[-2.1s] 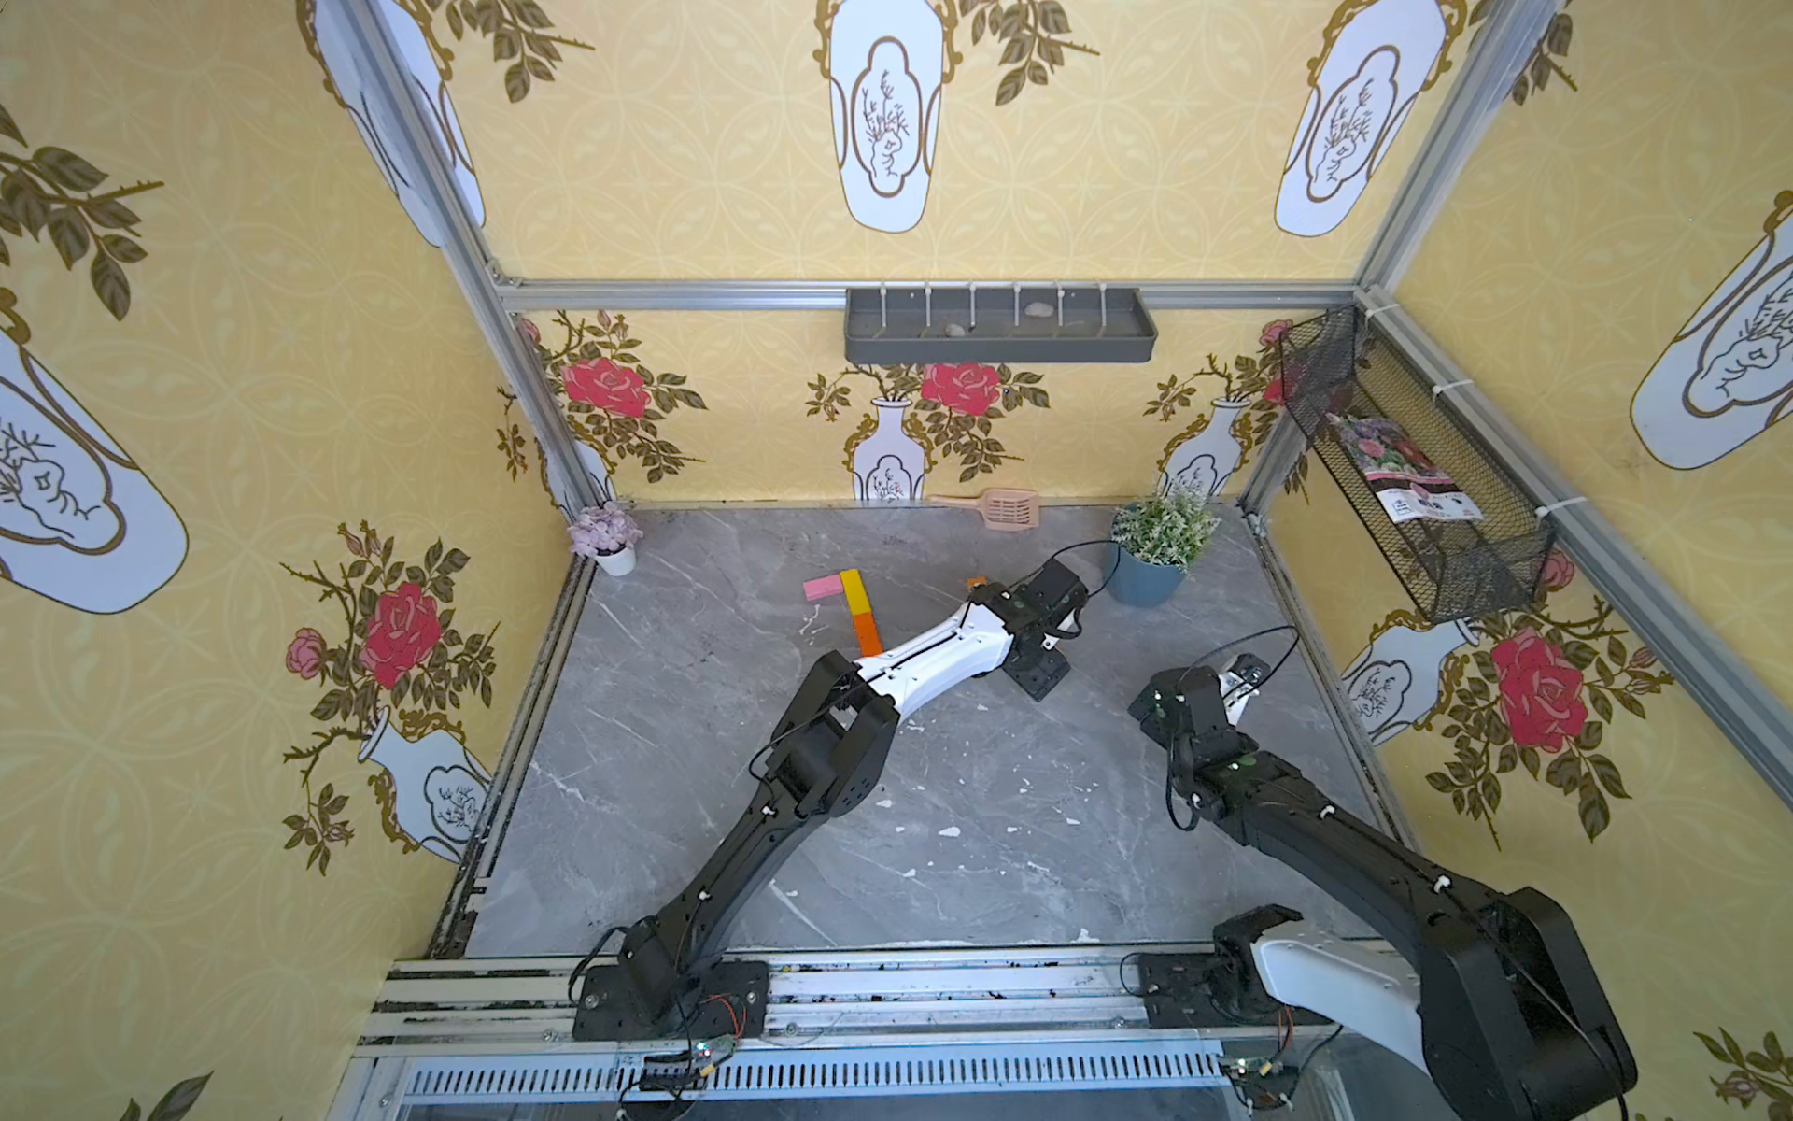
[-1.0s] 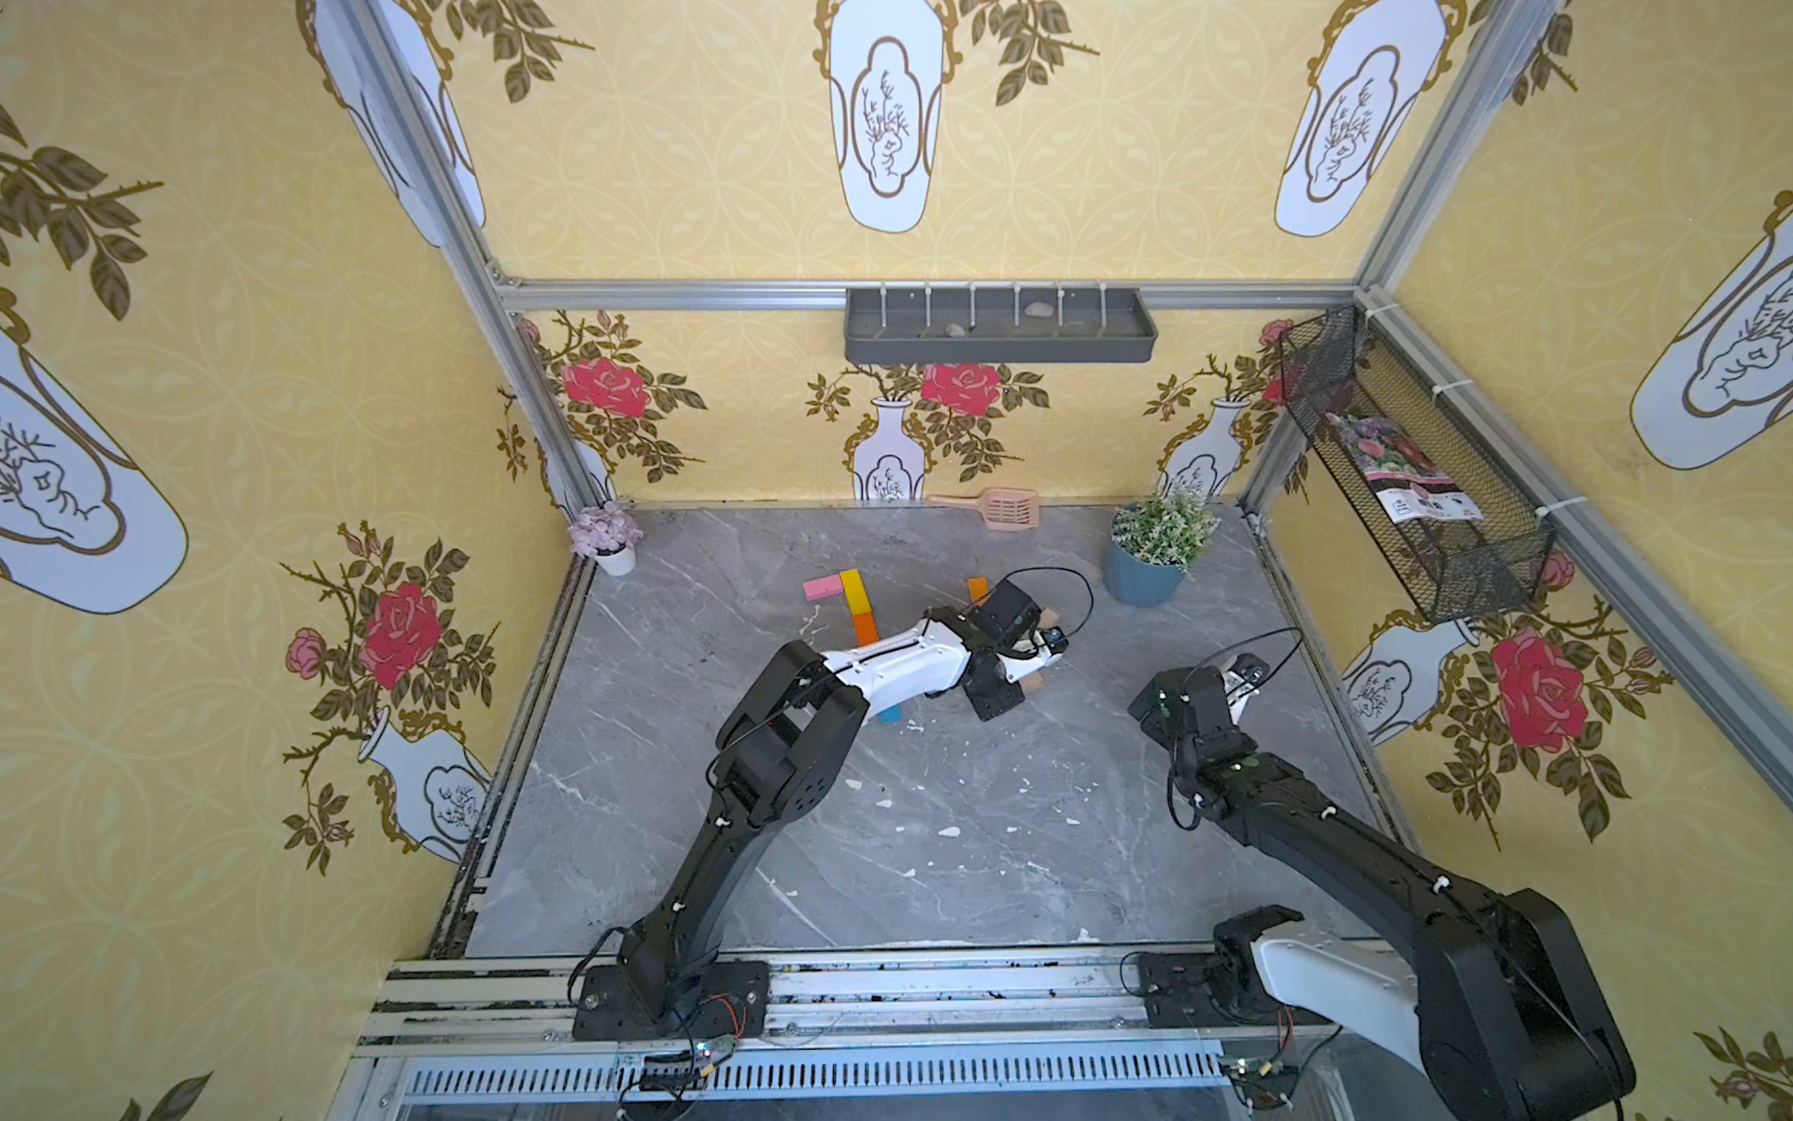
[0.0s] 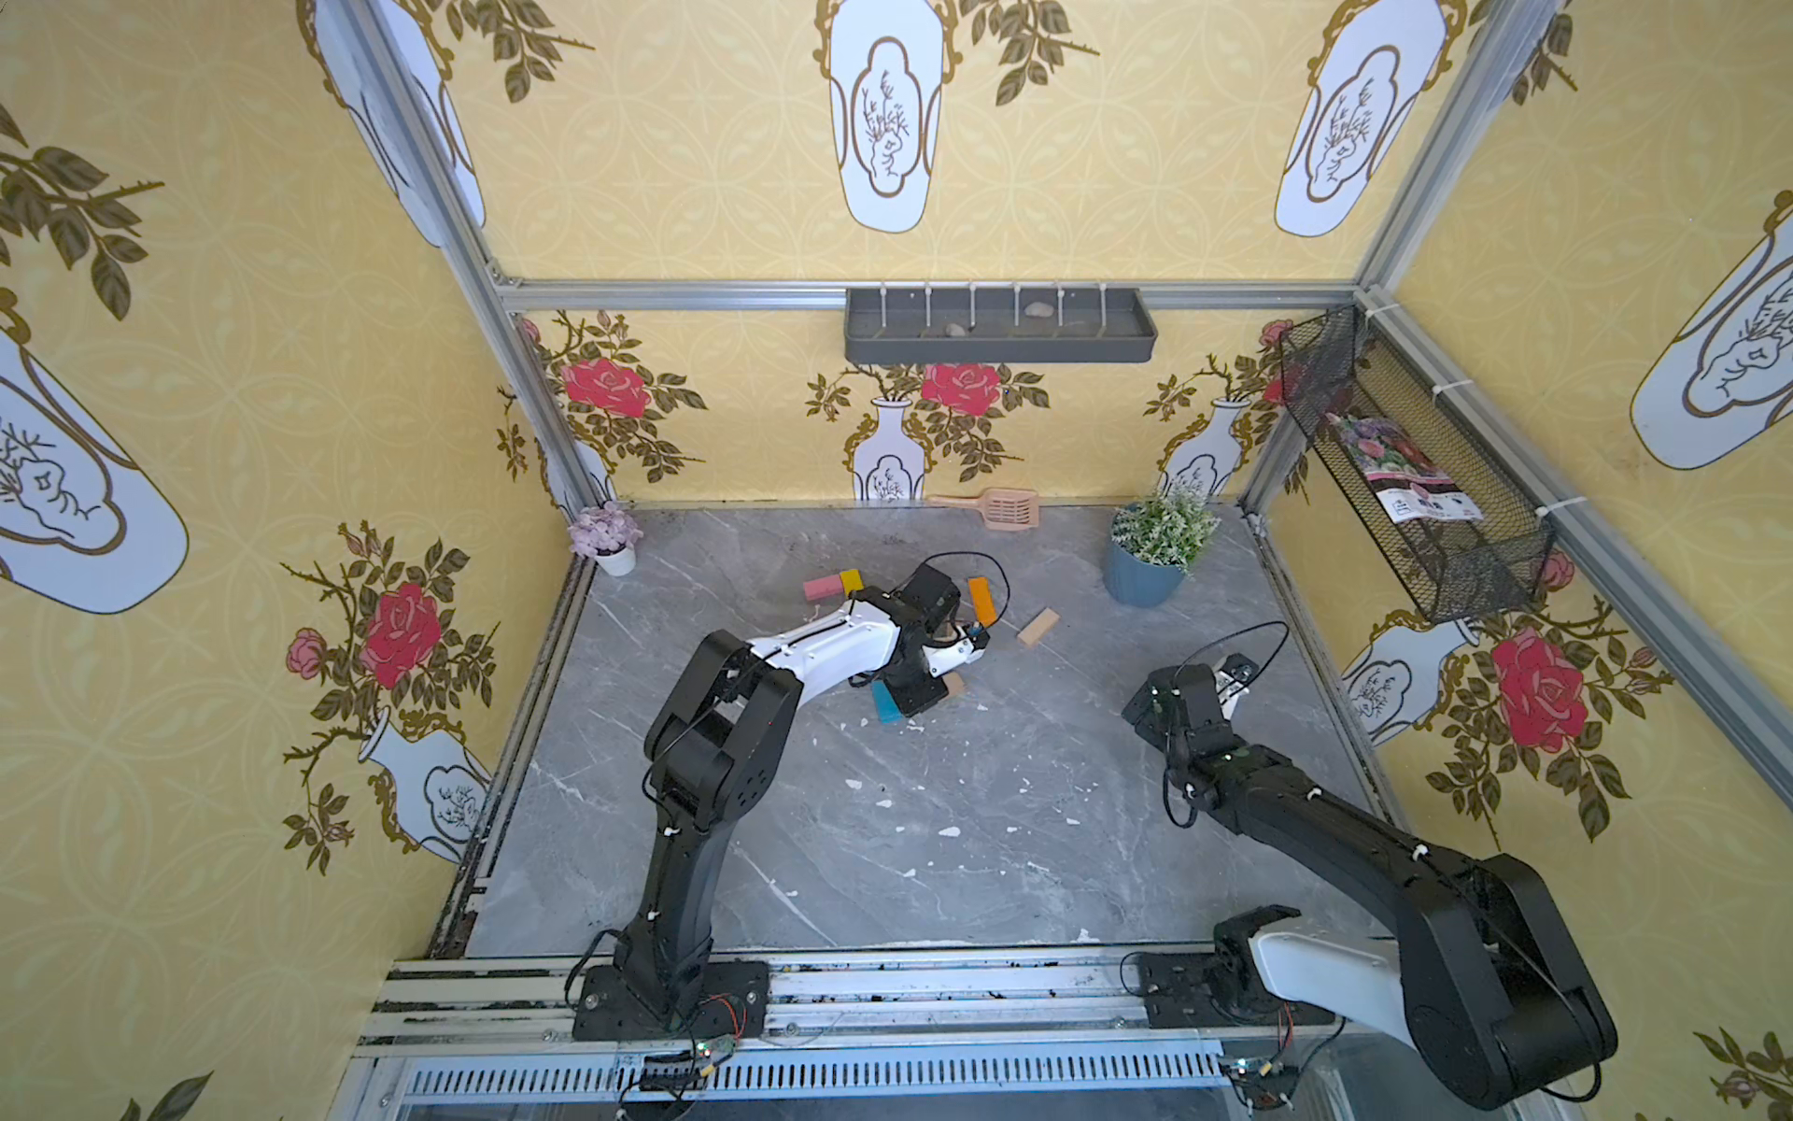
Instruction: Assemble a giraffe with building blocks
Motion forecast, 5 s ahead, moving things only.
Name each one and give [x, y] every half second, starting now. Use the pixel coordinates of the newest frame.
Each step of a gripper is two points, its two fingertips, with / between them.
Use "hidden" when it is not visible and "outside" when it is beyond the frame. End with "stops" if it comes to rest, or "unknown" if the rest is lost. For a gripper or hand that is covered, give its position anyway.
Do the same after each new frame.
robot's left gripper: [918, 689]/[927, 706] [918, 685]/[928, 703] [919, 691]/[929, 708] [909, 673]/[933, 719] [918, 592]/[961, 645] [894, 547]/[958, 546] [940, 582]/[991, 577] [967, 600]/[1009, 596] [974, 605]/[999, 606] [991, 619]/[1005, 624] [991, 640]/[1005, 648]

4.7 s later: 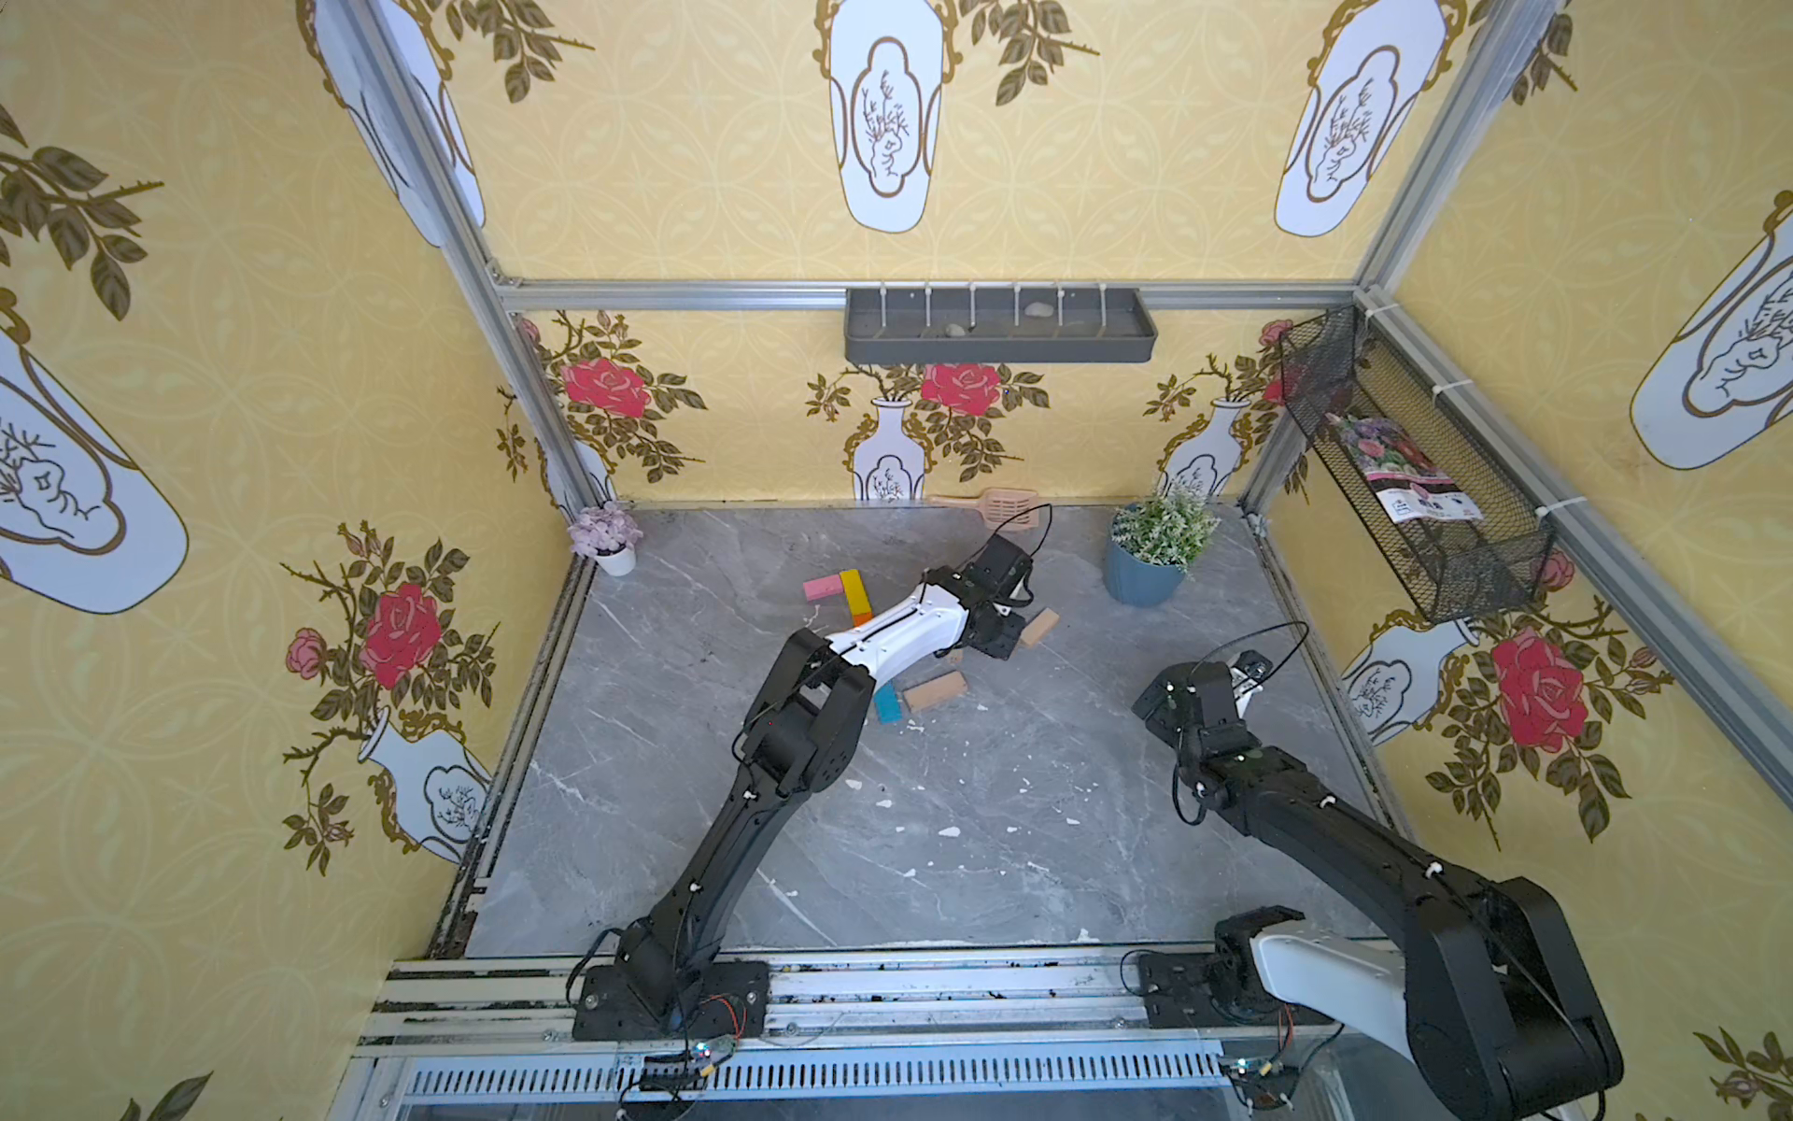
robot's left gripper: [988, 631]/[1002, 638] [992, 653]/[1005, 662] [987, 671]/[998, 682] [987, 664]/[998, 676] [968, 650]/[1003, 688] [874, 593]/[938, 602] [755, 673]/[824, 654] [770, 666]/[839, 650] stops
robot's right gripper: [1158, 686]/[1217, 727] [1155, 688]/[1214, 729] [1152, 690]/[1212, 730] [1152, 692]/[1211, 733] [1152, 692]/[1212, 732] [1099, 674]/[1156, 700] [937, 667]/[985, 674] [919, 687]/[965, 696] [920, 678]/[966, 684] stops

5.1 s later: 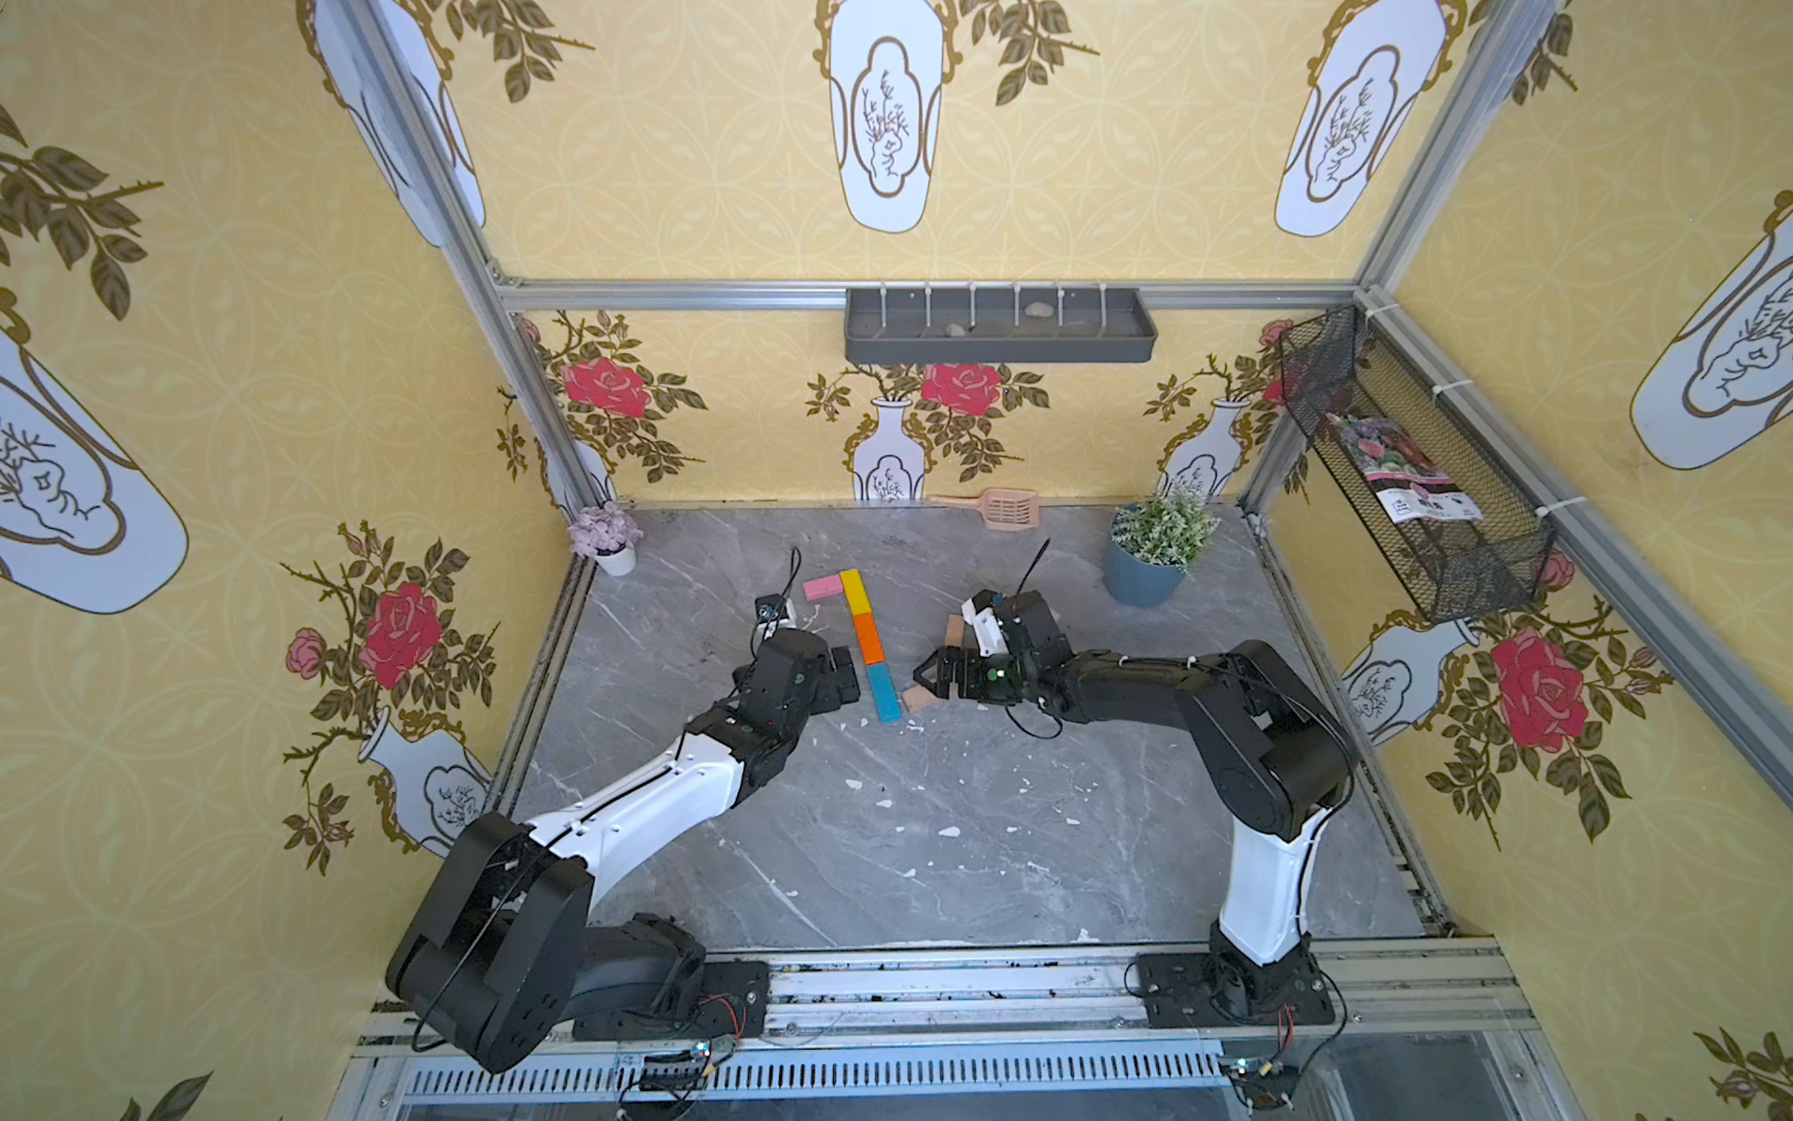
robot's right gripper: [914, 675]/[958, 679] [912, 681]/[956, 684] [912, 684]/[957, 688] [980, 626]/[1031, 634] [993, 634]/[1043, 643] [981, 627]/[1027, 636] [967, 635]/[1012, 642] [962, 643]/[1007, 650] [962, 624]/[1011, 631] [925, 616]/[971, 621] [925, 641]/[971, 646]

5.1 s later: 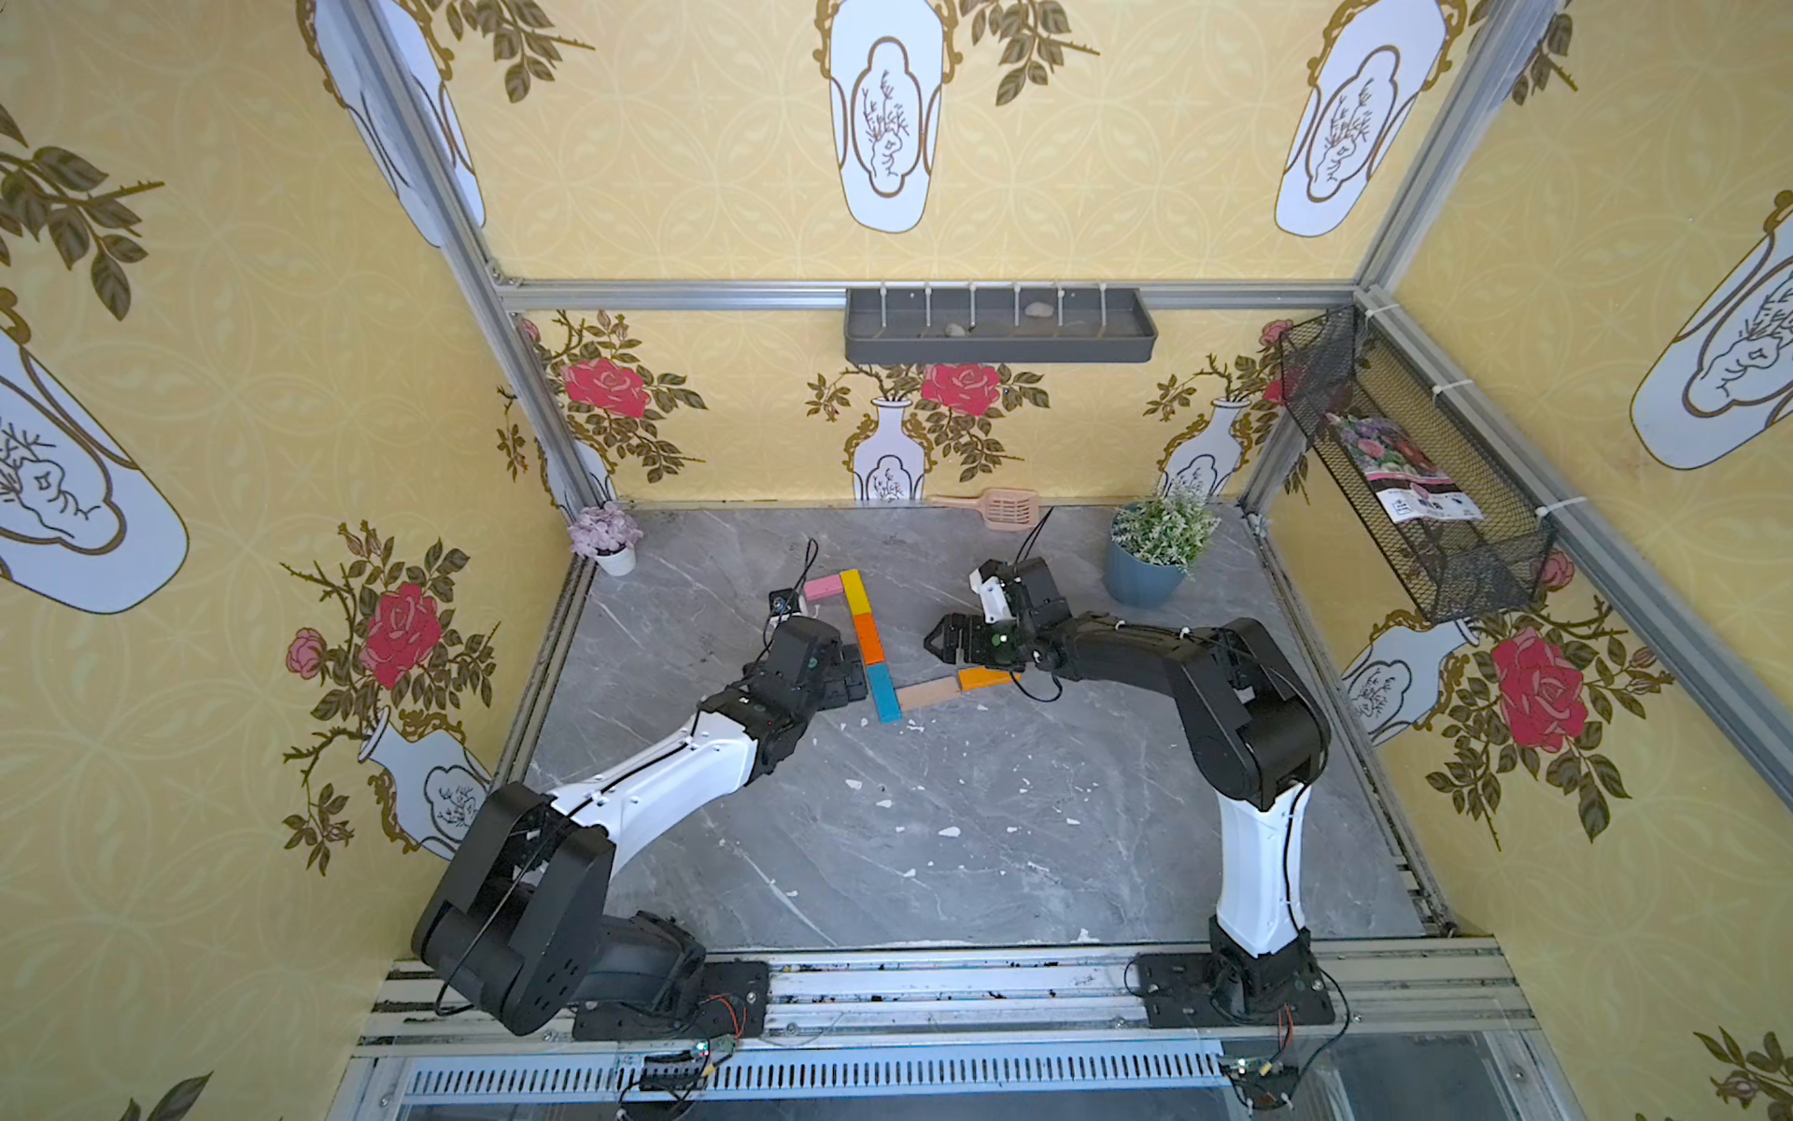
robot's left gripper: [784, 670]/[852, 657] [783, 670]/[852, 658] [784, 667]/[853, 655] [784, 667]/[853, 655] [782, 665]/[851, 653] [751, 688]/[817, 662] stops
robot's right gripper: [924, 641]/[970, 645] [967, 633]/[1015, 643] [968, 646]/[1015, 657] [962, 644]/[1008, 655] [964, 633]/[1012, 644] [925, 616]/[972, 614] [933, 632]/[961, 630] [952, 624]/[964, 623] [934, 703]/[947, 701] [902, 766]/[915, 767] [885, 757]/[899, 758]

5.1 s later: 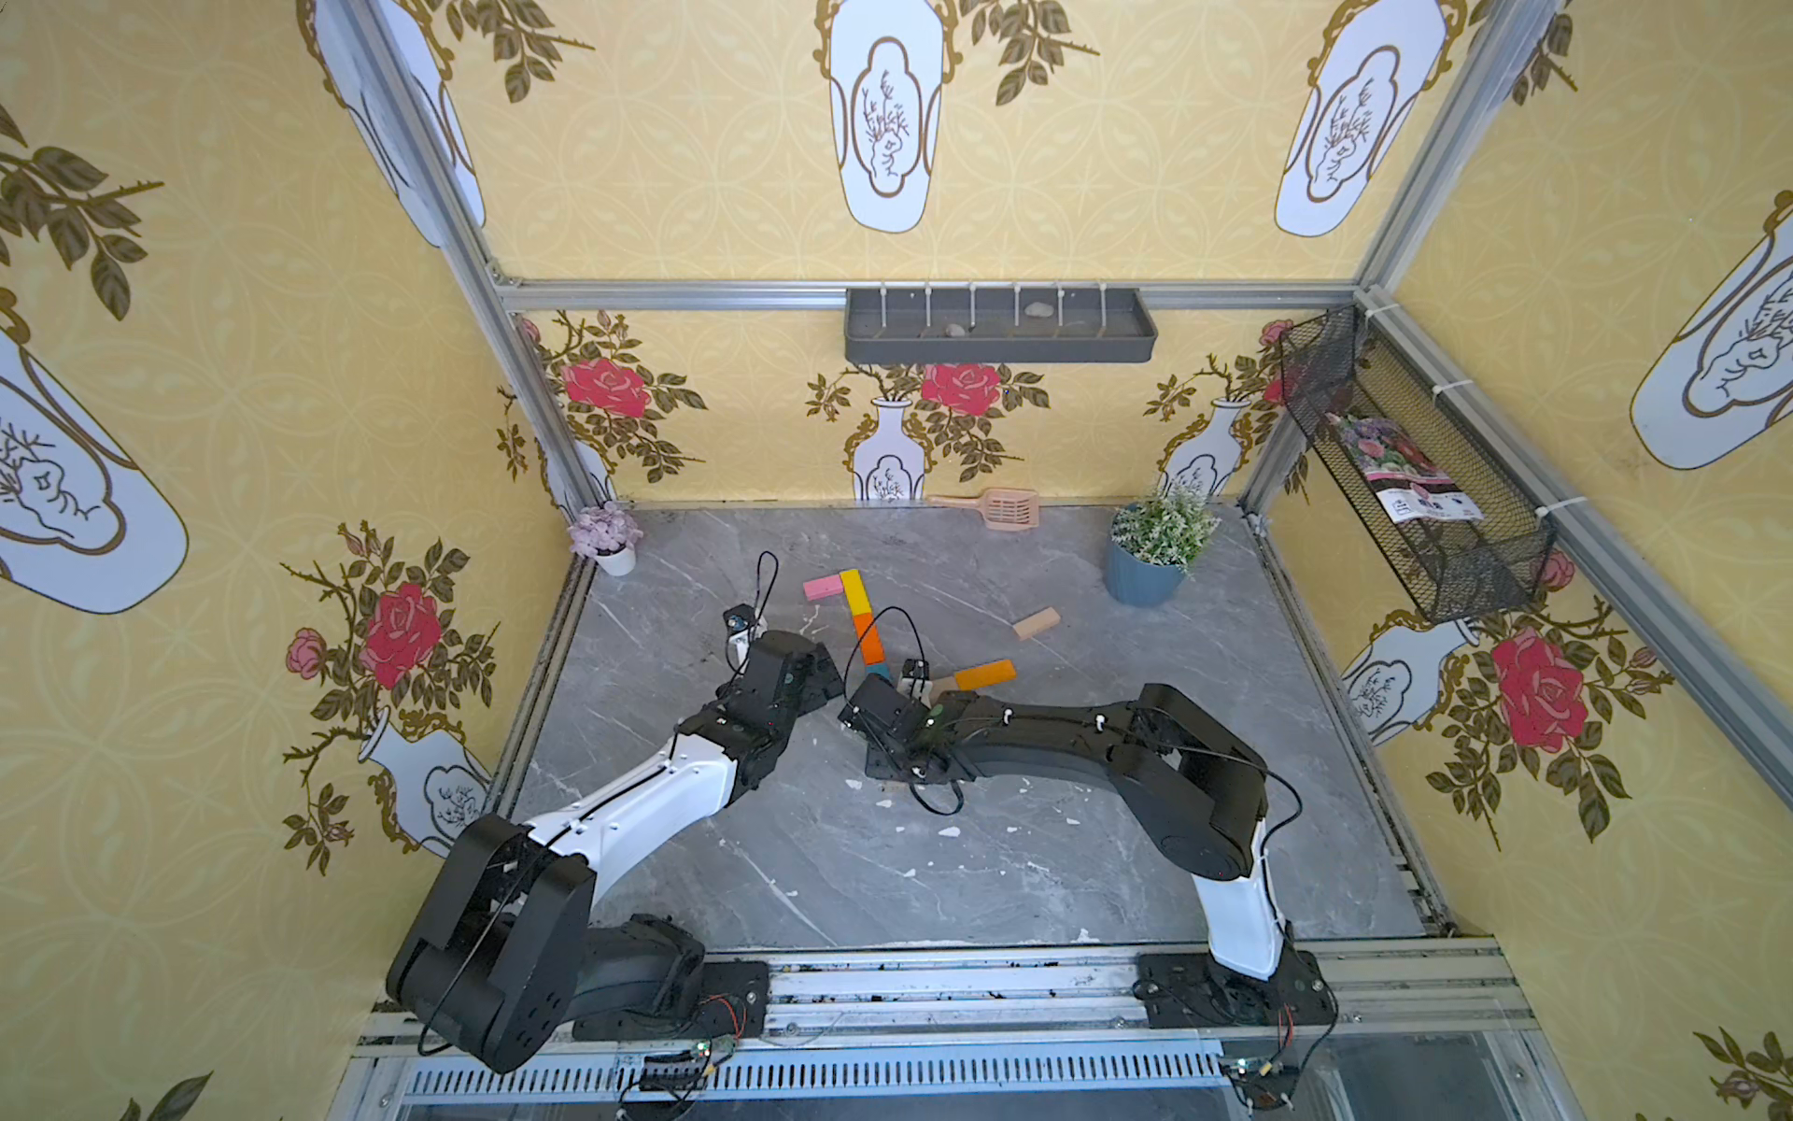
robot's left gripper: [759, 683]/[823, 655] [758, 682]/[823, 655] [757, 680]/[821, 653] [765, 676]/[830, 653] [866, 671]/[932, 677] stops
robot's right gripper: [886, 753]/[900, 754] [881, 748]/[896, 749] [874, 743]/[900, 745] [952, 655]/[1006, 672] [1039, 602]/[1085, 623] [1023, 618]/[1047, 628] [1055, 649]/[1066, 651] [1016, 713]/[1027, 710] [1008, 720]/[1020, 716] [1004, 711]/[1015, 707] [996, 716]/[1043, 696]

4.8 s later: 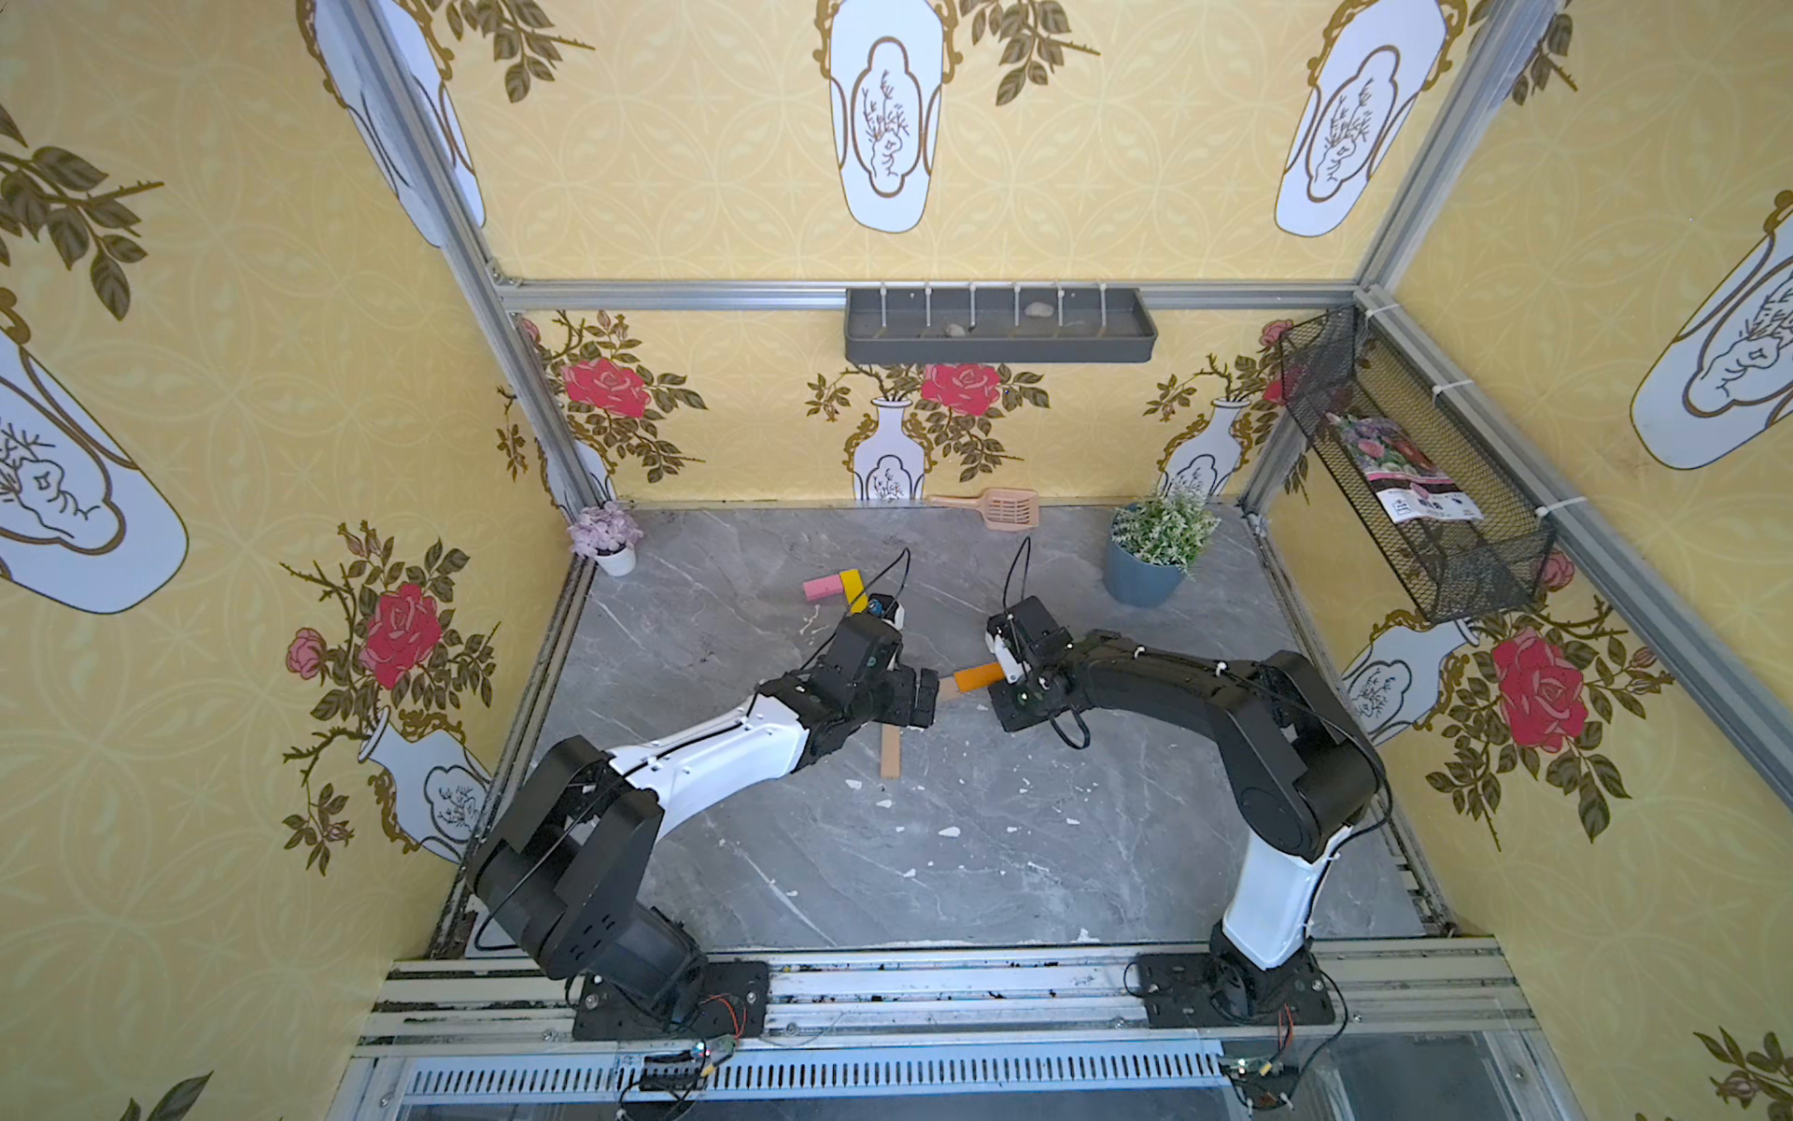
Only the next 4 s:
robot's left gripper: [871, 675]/[937, 686] [847, 670]/[915, 680] [786, 643]/[861, 641] [711, 657]/[790, 647] [687, 669]/[768, 661] [672, 662]/[752, 658] [629, 676]/[707, 666] stops
robot's right gripper: [1002, 710]/[1015, 705] [1007, 672]/[1069, 656] [1077, 663]/[1143, 675] [1205, 658]/[1276, 686] [1189, 687]/[1259, 706] stops

